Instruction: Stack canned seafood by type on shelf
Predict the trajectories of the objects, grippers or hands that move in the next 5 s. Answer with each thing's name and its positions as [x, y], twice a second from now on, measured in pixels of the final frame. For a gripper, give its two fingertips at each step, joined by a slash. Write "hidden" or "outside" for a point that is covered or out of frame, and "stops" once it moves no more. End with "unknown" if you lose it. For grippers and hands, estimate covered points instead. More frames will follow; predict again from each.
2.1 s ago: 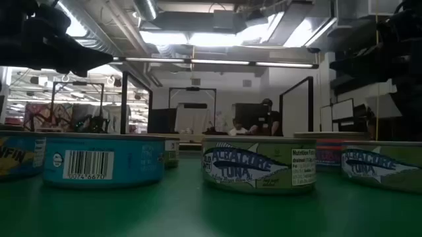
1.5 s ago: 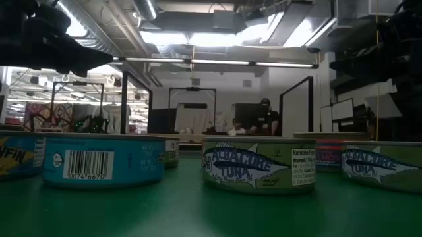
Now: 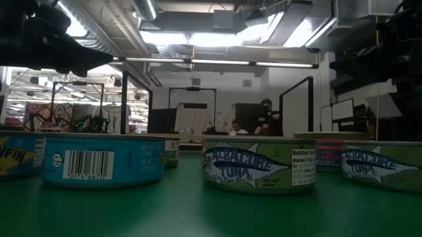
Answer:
robot's left gripper: [112, 56]/[112, 56] [112, 56]/[112, 56] [112, 56]/[112, 56] [112, 37]/[112, 37] outside [166, 3]/outside [132, 107]/[105, 109] [127, 129]/[108, 133] [130, 138]/[113, 144] [134, 136]/[117, 143] [134, 136]/[117, 143]
robot's right gripper: [330, 69]/[329, 69] [331, 66]/[330, 66] [334, 53]/[334, 53] [335, 50]/[329, 57] [335, 50]/[326, 61] [338, 48]/[327, 60] [341, 44]/[328, 58] [353, 16]/[334, 34] outside/[327, 6] [285, 18]/[270, 27] [248, 25]/[226, 30]

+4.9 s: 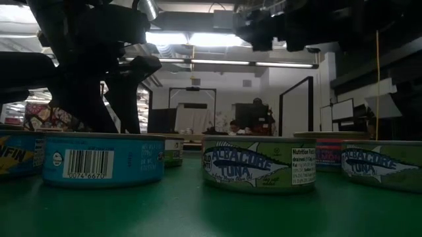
green Bumble Bee tuna can: [154, 151] [163, 151] [173, 151] [176, 149] [179, 143] [193, 140] [204, 135] [215, 130] [215, 130] [213, 125] [202, 100]
robot's left gripper: [134, 136]/[117, 143] [143, 144]/[128, 152] [151, 141]/[151, 141] [166, 138]/[166, 138] [189, 125]/[189, 125] [204, 118]/[204, 118] [217, 107]/[217, 107] [225, 100]/[225, 100] [226, 99]/[226, 99] [227, 89]/[229, 86] [210, 34]/[210, 28]
robot's right gripper: [256, 22]/[234, 29] [227, 62]/[207, 59] [219, 85]/[204, 77] [222, 104]/[209, 93] [224, 111]/[211, 97] [230, 125]/[219, 108] [232, 128]/[222, 111] [234, 130]/[223, 112] [233, 128]/[225, 115] [233, 128]/[224, 115] [210, 91]/[206, 80]

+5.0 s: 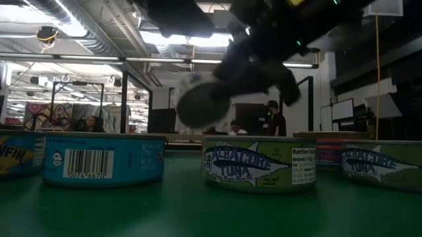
green Bumble Bee tuna can: [202, 100] [200, 98] [202, 112] [200, 118] [199, 123] [197, 127] stops
robot's left gripper: [210, 34]/[210, 28] [189, 32]/[189, 27] [187, 35]/[187, 30] [187, 36]/[187, 31] [187, 36]/[187, 31] [186, 36]/[187, 31] [179, 28]/[177, 21] [131, 40]/[128, 28] [89, 92]/[82, 84] [73, 130]/[69, 129] [71, 144]/[67, 146]
robot's right gripper: [210, 91]/[206, 80] [204, 91]/[203, 81] [206, 110]/[207, 102] [204, 119]/[204, 110] [203, 121]/[205, 110] [202, 128]/[205, 119] [206, 119]/[209, 112] [204, 100]/[205, 94] [199, 84]/[194, 77] [206, 70]/[194, 64] [206, 70]/[194, 64]

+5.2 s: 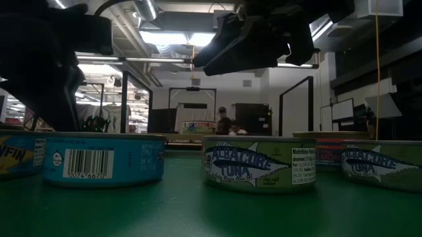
white-labelled seafood can: hidden hidden hidden hidden hidden hidden hidden [159, 132] [172, 130] [181, 130] [182, 131]
robot's left gripper: [66, 145]/[63, 147] [60, 146]/[56, 149] [62, 146]/[58, 149] [64, 144]/[64, 144] [92, 134]/[92, 134] [129, 124]/[129, 124] [158, 109]/[158, 109] [173, 101]/[173, 101] [187, 93]/[187, 93] [192, 87]/[192, 87] [192, 87]/[192, 87]
robot's right gripper: [206, 70]/[194, 64] [206, 70]/[194, 64] [206, 70]/[194, 64] [206, 70]/[194, 64] [206, 71]/[195, 65] [207, 73]/[194, 63] [207, 85]/[194, 74] [205, 124]/[190, 107] [198, 120]/[186, 102] [207, 130]/[192, 112] [205, 127]/[197, 117]

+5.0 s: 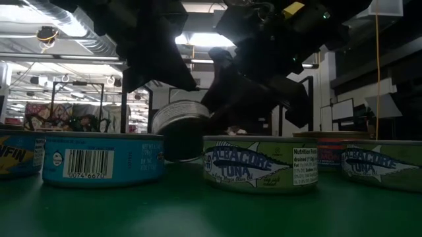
white-labelled seafood can: [182, 131] [183, 130] [188, 120] [193, 109] [198, 105] [199, 109] [199, 111] [199, 112] [199, 116] stops
robot's left gripper: [192, 87]/[192, 87] [187, 43]/[187, 43] [163, 39]/[163, 39] [155, 48]/[155, 48] [154, 50]/[154, 50] [154, 50]/[154, 50] [154, 50]/[154, 50] [154, 50]/[154, 50] [154, 50]/[154, 50] [154, 50]/[154, 50] [149, 41]/[149, 41]
robot's right gripper: [205, 127]/[197, 117] [204, 126]/[198, 116] [189, 88]/[186, 78] [199, 91]/[198, 84] [205, 104]/[204, 98] [205, 110]/[204, 104] [207, 115]/[206, 109] [206, 115]/[206, 109] [207, 121]/[206, 109] [211, 122]/[208, 109] [209, 111]/[205, 94]

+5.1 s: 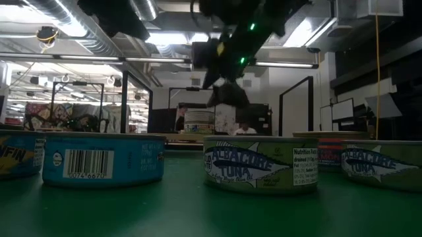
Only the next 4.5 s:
blue can with barcode: [104, 160] [104, 160] [104, 160] [104, 160] [104, 160] [106, 161] [124, 160] [156, 156] [176, 152] [200, 142]
robot's left gripper: [148, 35]/[148, 35] [148, 32]/[145, 23] [129, 117]/[129, 105] [120, 136]/[121, 125] [113, 138]/[114, 127] [106, 149]/[107, 145] [127, 145]/[127, 145] [155, 140]/[155, 140] [173, 139]/[173, 139] [191, 129]/[191, 129]
robot's right gripper: [208, 104]/[205, 86] [206, 63]/[198, 49] [227, 36]/[199, 26] [227, 36]/[198, 26] [227, 36]/[198, 27] [227, 36]/[198, 27] [229, 35]/[198, 26] [229, 60]/[209, 43] [234, 68]/[219, 47] [248, 78]/[231, 57]

